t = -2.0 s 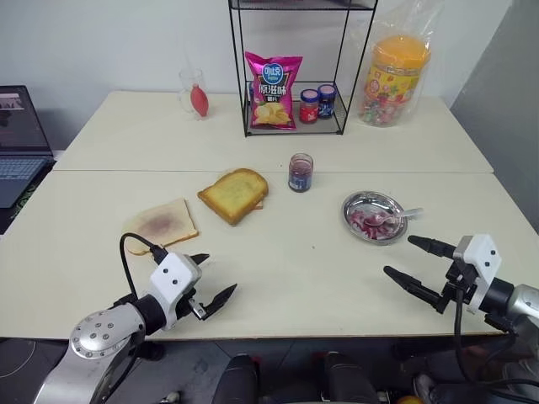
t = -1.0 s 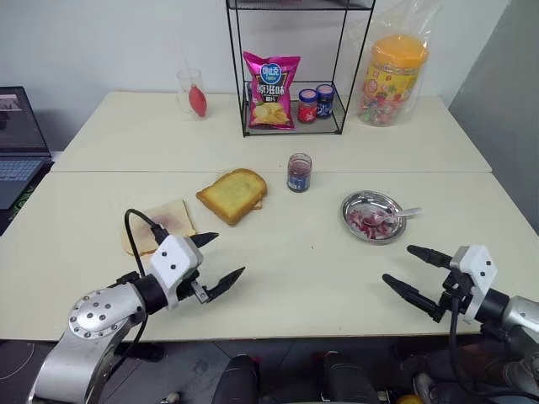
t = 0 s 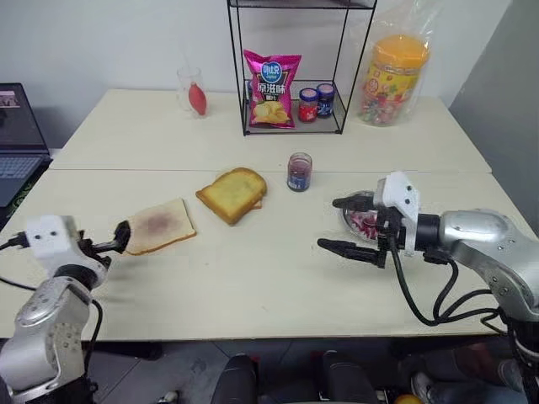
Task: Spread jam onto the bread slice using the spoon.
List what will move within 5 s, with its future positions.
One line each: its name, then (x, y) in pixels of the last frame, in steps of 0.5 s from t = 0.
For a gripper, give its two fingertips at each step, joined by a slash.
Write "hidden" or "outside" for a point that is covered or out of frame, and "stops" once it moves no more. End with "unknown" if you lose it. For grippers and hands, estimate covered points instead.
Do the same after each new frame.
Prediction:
white bread slice: (160, 226) (160, 226) (160, 226) (160, 226) (146, 171) (256, 198) (275, 259) (285, 261) (284, 264) (287, 264) (282, 265)
left gripper: (82, 232)/(126, 222) (116, 243)/(150, 231) (127, 240)/(144, 231) (136, 237)/(139, 231) (125, 173)/(128, 167) (229, 201)/(233, 194) (251, 258)/(255, 252) (259, 258)/(265, 254) (247, 253)/(265, 259) (241, 217)/(265, 247) (284, 204)/(300, 247)
right gripper: (332, 203)/(318, 242) (318, 216)/(310, 258) (318, 215)/(309, 257) (318, 214)/(310, 257) (326, 210)/(319, 253) (344, 210)/(339, 256) (345, 235)/(340, 280) (353, 242)/(348, 286) (357, 239)/(349, 283) (371, 219)/(353, 258) (437, 224)/(406, 228)

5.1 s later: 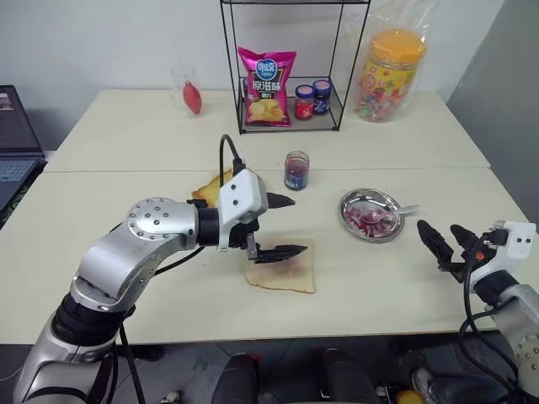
metal spoon: (388, 215) (386, 214) (385, 213) (385, 212) (384, 197) (358, 147) (299, 136) (295, 153) (294, 157) (293, 152) (294, 150)
left gripper: (296, 203)/(308, 247) (309, 206)/(319, 252) (315, 207)/(325, 252) (317, 205)/(327, 250) (296, 196)/(312, 237) (238, 173)/(267, 202) (228, 173)/(259, 197) (222, 170)/(254, 191) (219, 168)/(250, 189) stops
right gripper: (452, 226)/(419, 221) (414, 202)/(410, 197) (403, 203)/(401, 197) (400, 200)/(399, 194) (401, 182)/(400, 176) (372, 126)/(370, 120) (302, 116)/(298, 111) (293, 137)/(289, 132) (295, 143)/(292, 137) (301, 137)/(299, 131) (302, 133)/(300, 127)

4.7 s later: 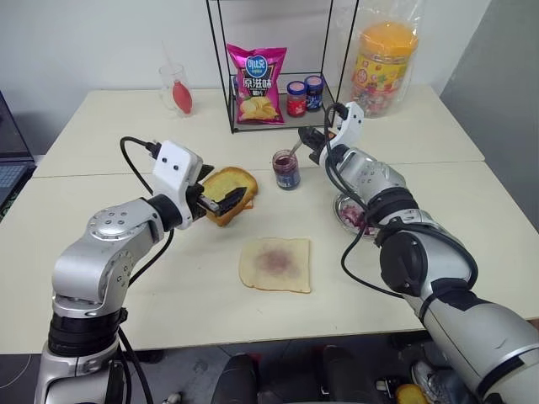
metal spoon: (293, 151) (294, 149) (296, 148) (298, 146) (299, 146) (300, 146) (304, 142) (309, 138) (301, 154) (285, 188) (271, 226)
left gripper: (214, 167)/(247, 188) (216, 170)/(248, 191) (220, 168)/(252, 191) (221, 168)/(253, 191) (223, 167)/(254, 190) (224, 166)/(255, 188) (228, 165)/(259, 187) (233, 164)/(264, 187) (224, 202)/(252, 230) (217, 238)/(241, 271) (218, 256)/(238, 293)
right gripper: (302, 136)/(299, 129) (302, 132)/(300, 125) (306, 130)/(303, 124) (308, 130)/(306, 124) (311, 130)/(309, 123) (315, 129)/(312, 122) (320, 125)/(318, 118) (327, 120)/(325, 113) (319, 132)/(315, 125) (296, 164)/(292, 159) (270, 204)/(266, 200)

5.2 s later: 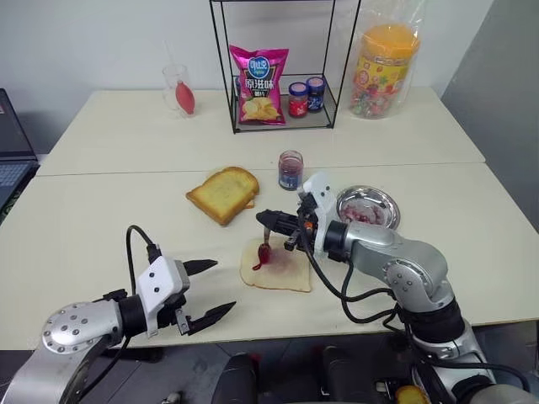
metal spoon: (265, 241) (281, 246) (291, 231) (278, 237) (268, 247) (286, 243) (298, 233) (260, 249) (286, 248) (311, 247) (297, 251)
left gripper: (218, 263)/(237, 301) (227, 257)/(246, 297) (228, 260)/(245, 300) (224, 263)/(241, 301) (226, 260)/(243, 300) (226, 262)/(242, 303) (225, 263)/(240, 304) (219, 261)/(236, 300) (222, 259)/(239, 300) (225, 258)/(242, 300) (227, 260)/(243, 300)
right gripper: (260, 220)/(256, 216) (274, 231)/(269, 227) (283, 219)/(279, 215) (285, 214)/(280, 208) (278, 226)/(275, 221) (299, 222)/(296, 217) (312, 213)/(308, 207) (269, 227)/(265, 221) (297, 230)/(294, 224) (324, 228)/(321, 222) (309, 231)/(306, 225)

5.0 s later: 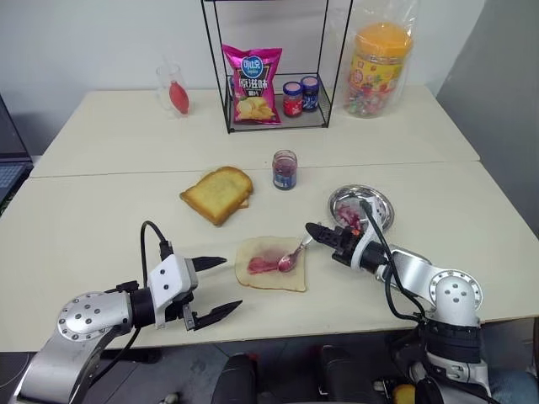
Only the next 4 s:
metal spoon: (297, 251) (315, 247) (352, 185) (371, 193) (382, 201) (393, 210) (383, 209) stops
left gripper: (227, 260)/(243, 300) (229, 252)/(246, 292) (273, 198)/(288, 242) (301, 196)/(314, 241) (317, 193)/(330, 237) (334, 190)/(346, 232) (325, 183)/(338, 225) (265, 185)/(283, 223) (195, 202)/(220, 236)
right gripper: (309, 231)/(306, 225) (328, 226)/(324, 221) (371, 167)/(367, 161) (383, 177)/(379, 169) (386, 186)/(382, 178) (390, 195)/(386, 187) (429, 178)/(396, 175) (435, 174)/(403, 185) (414, 196)/(388, 226)

